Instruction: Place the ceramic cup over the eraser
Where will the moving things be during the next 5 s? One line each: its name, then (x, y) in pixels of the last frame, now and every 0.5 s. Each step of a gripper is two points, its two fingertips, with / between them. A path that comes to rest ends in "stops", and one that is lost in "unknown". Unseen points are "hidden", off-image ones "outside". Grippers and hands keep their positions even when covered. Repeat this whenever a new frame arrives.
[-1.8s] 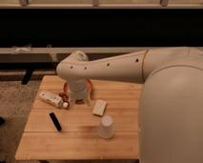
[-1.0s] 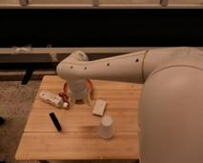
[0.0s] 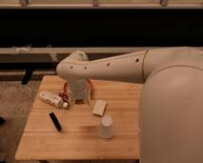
robot's right gripper: (71, 107)/(91, 105) (71, 107)/(91, 105) (71, 107)/(91, 105) (71, 107)/(91, 105) (75, 105)/(94, 103) (89, 109)/(109, 108) (95, 117)/(115, 116) (97, 119)/(117, 118) (97, 121)/(116, 120) (98, 122)/(117, 122) (98, 123)/(117, 122)

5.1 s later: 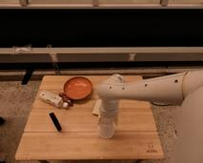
white cup: (107, 127) (107, 127) (107, 127) (97, 120) (87, 113) (69, 105) (59, 107) (55, 110) (55, 115) (58, 118) (59, 119)
robot's right gripper: (98, 123)/(117, 122) (97, 124)/(116, 123) (103, 124)/(110, 123) (102, 119)/(103, 119) (86, 109)/(88, 109) (67, 103)/(69, 102) (58, 103)/(59, 103) (52, 107)/(54, 106) (51, 112)/(55, 110) (46, 120)/(65, 110) (44, 121)/(67, 110)

